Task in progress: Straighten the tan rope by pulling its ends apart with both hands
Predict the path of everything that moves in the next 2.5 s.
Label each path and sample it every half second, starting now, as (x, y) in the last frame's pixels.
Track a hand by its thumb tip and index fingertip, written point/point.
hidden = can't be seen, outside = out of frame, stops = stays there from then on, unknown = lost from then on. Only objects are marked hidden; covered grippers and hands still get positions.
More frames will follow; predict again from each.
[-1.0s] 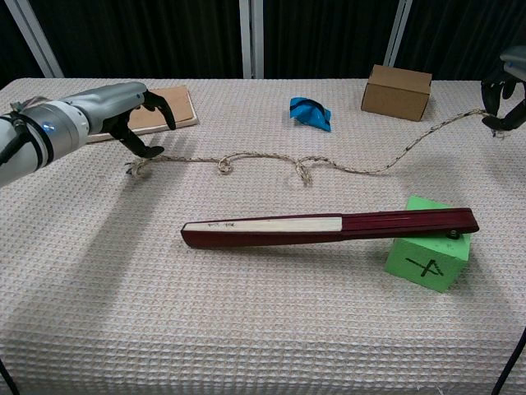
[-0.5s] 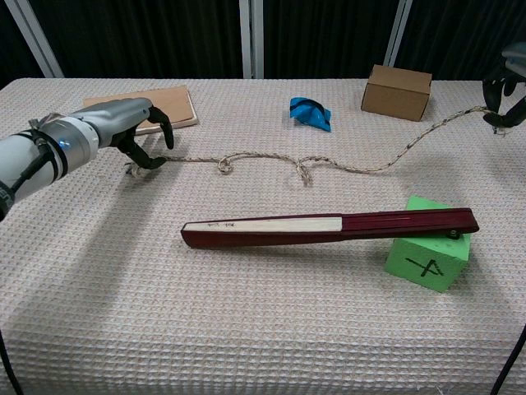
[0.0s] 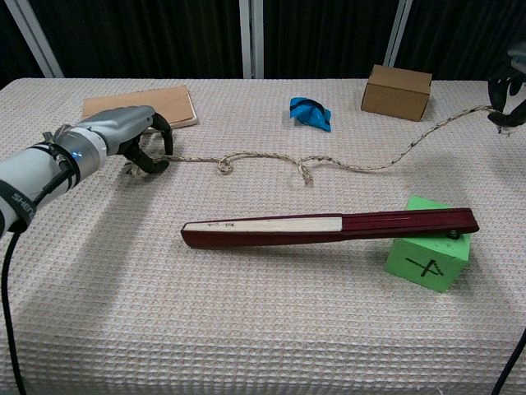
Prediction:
tan rope: (313, 158) (313, 158) (312, 157) (275, 118) (275, 157) (274, 172)
left robot hand: (168, 164)/(169, 155) (166, 162)/(166, 156) (145, 152)/(145, 147) (39, 151)/(39, 145) (30, 163)/(30, 158) (27, 167)/(39, 141)
right robot hand: (488, 116)/(497, 111) (489, 117)/(498, 111) (499, 111)/(508, 106) outside outside (518, 166)/(507, 136)

